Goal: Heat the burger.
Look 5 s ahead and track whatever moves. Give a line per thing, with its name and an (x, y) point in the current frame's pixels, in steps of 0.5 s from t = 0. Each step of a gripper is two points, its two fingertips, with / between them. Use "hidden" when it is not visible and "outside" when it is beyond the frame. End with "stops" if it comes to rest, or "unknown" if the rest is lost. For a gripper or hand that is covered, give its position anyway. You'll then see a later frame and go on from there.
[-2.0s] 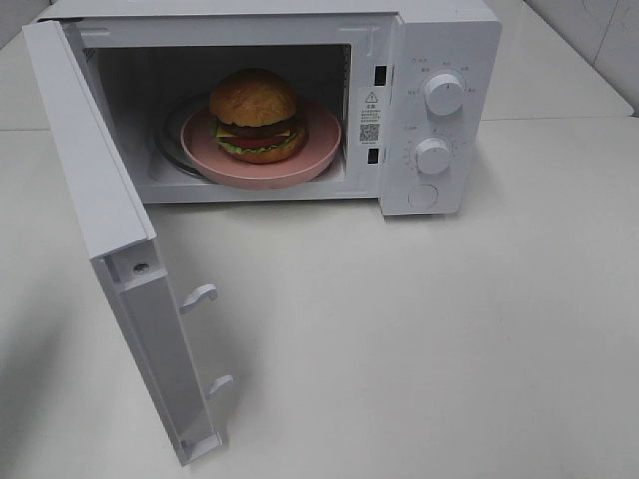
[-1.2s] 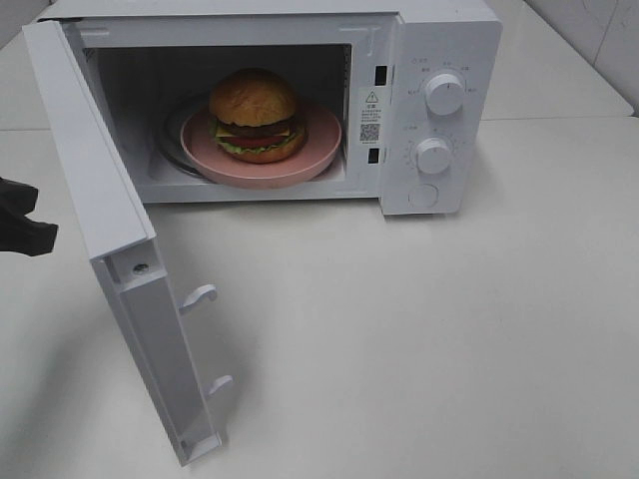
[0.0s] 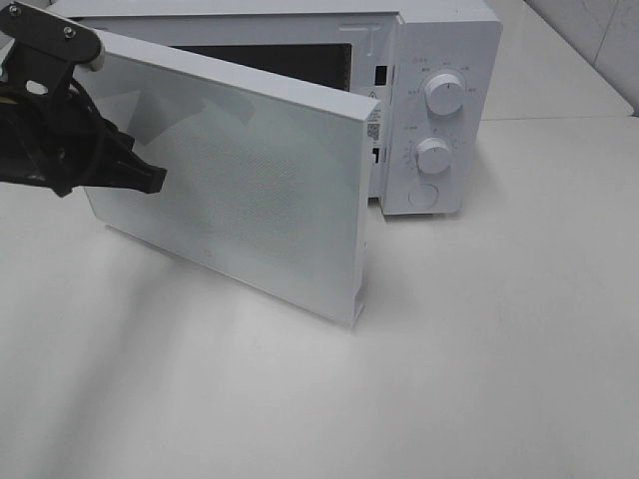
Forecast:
white microwave door: (213, 169) (227, 131) (228, 125) stops
left gripper: (161, 181)/(132, 145) (208, 148)/(180, 124) (292, 171)/(268, 142) (336, 154)/(308, 130) (378, 138)/(346, 116) (341, 180)/(326, 154) (286, 132)/(308, 102) (136, 84)/(176, 40) outside outside outside

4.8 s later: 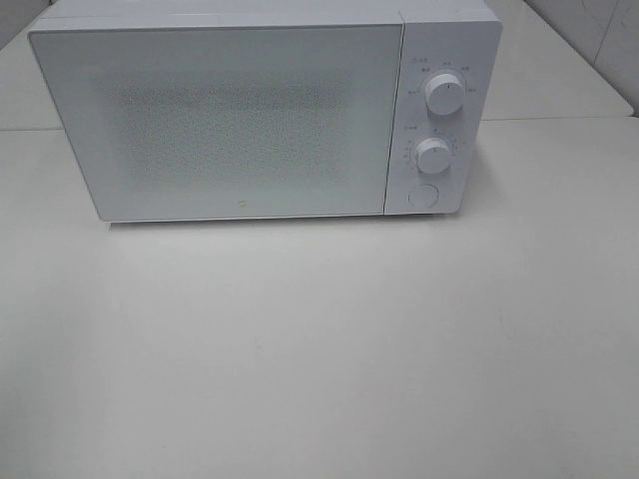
right gripper: outside outside outside outside outside outside outside (596, 101)/(635, 86) (547, 100)/(590, 82) (489, 110)/(530, 89) (463, 127)/(496, 111)

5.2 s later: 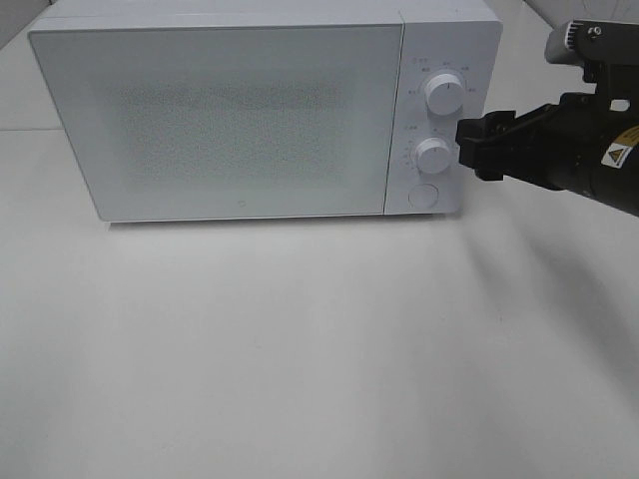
right gripper: (460, 134)/(491, 118) (430, 126)/(460, 112) (419, 144)/(447, 137) (416, 150)/(449, 145) (413, 156)/(451, 154) (415, 156)/(451, 156) (418, 156)/(451, 156) (416, 156)/(451, 156) (409, 158)/(453, 156) (409, 158)/(452, 156) (415, 157)/(449, 156)

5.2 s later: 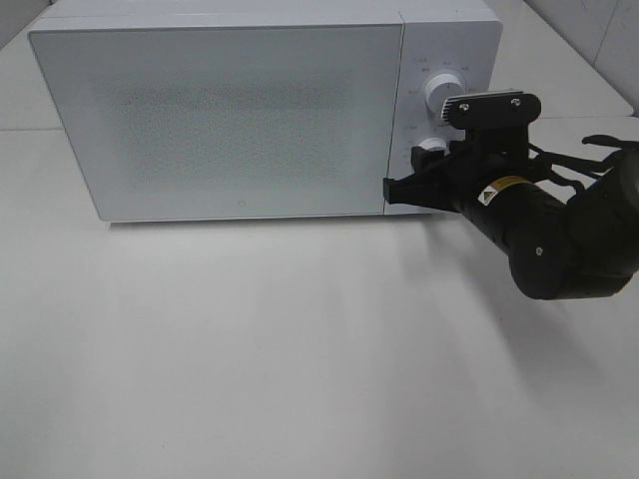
right gripper: (416, 157)/(448, 156) (418, 150)/(446, 163) (425, 143)/(438, 171) (432, 141)/(433, 176) (433, 140)/(430, 177) (425, 132)/(422, 178) (391, 121)/(396, 171) (340, 138)/(371, 144) (350, 168)/(383, 148) (410, 205)/(432, 173) (448, 235)/(467, 201)

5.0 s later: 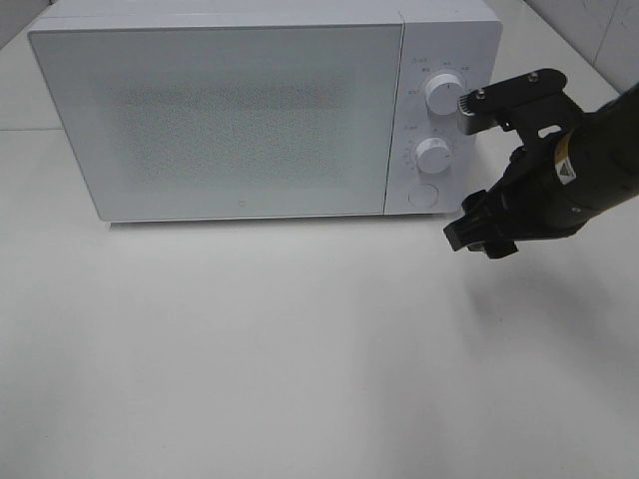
right gripper: (450, 237)/(469, 203) (499, 176)/(515, 213) (606, 158)/(609, 232) outside outside outside outside outside outside outside outside

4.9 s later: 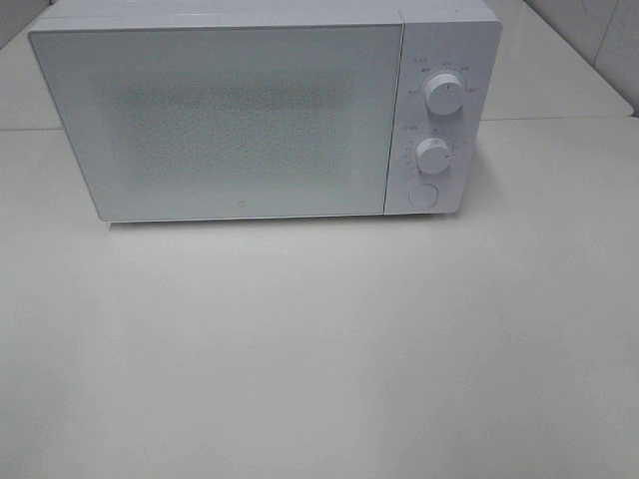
right gripper: outside outside outside (618, 122)/(625, 108) (562, 143)/(575, 128) (468, 180)/(491, 162) (392, 207)/(423, 188) (392, 201)/(424, 188) (394, 199)/(426, 198) (397, 198)/(422, 198) (399, 197)/(419, 199)

